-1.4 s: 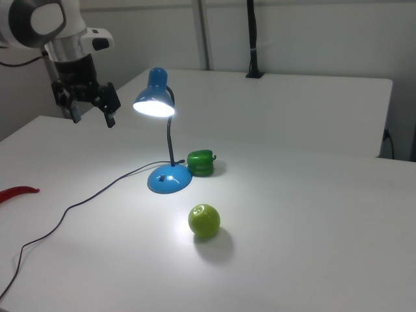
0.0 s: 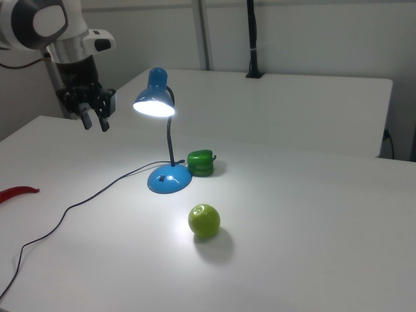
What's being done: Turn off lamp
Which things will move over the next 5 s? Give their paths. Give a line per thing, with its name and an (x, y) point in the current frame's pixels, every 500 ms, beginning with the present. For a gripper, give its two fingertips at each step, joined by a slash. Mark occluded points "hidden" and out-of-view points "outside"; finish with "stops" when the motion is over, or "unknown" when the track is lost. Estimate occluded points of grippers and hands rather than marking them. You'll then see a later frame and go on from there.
black robot gripper: (88, 128)/(106, 130) (94, 130)/(100, 131) (95, 140)/(98, 140) (94, 151)/(97, 151) (96, 162)/(99, 162) (105, 176)/(109, 176) (116, 186)/(119, 186) (128, 184)/(131, 184) (137, 181)/(140, 182) (145, 179)/(148, 179) (150, 178)/(153, 179)

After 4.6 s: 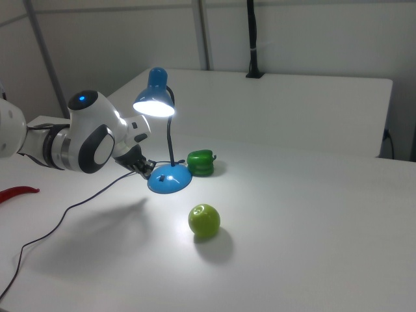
black robot gripper: (146, 178)/(149, 179) (151, 179)/(154, 179) (156, 179)/(158, 180) (160, 179)/(162, 180) (160, 180)/(162, 181) (160, 184)/(162, 184) (153, 185)/(156, 186) (137, 179)/(141, 181) (117, 156)/(130, 159) (97, 132)/(120, 137) (80, 112)/(110, 119)

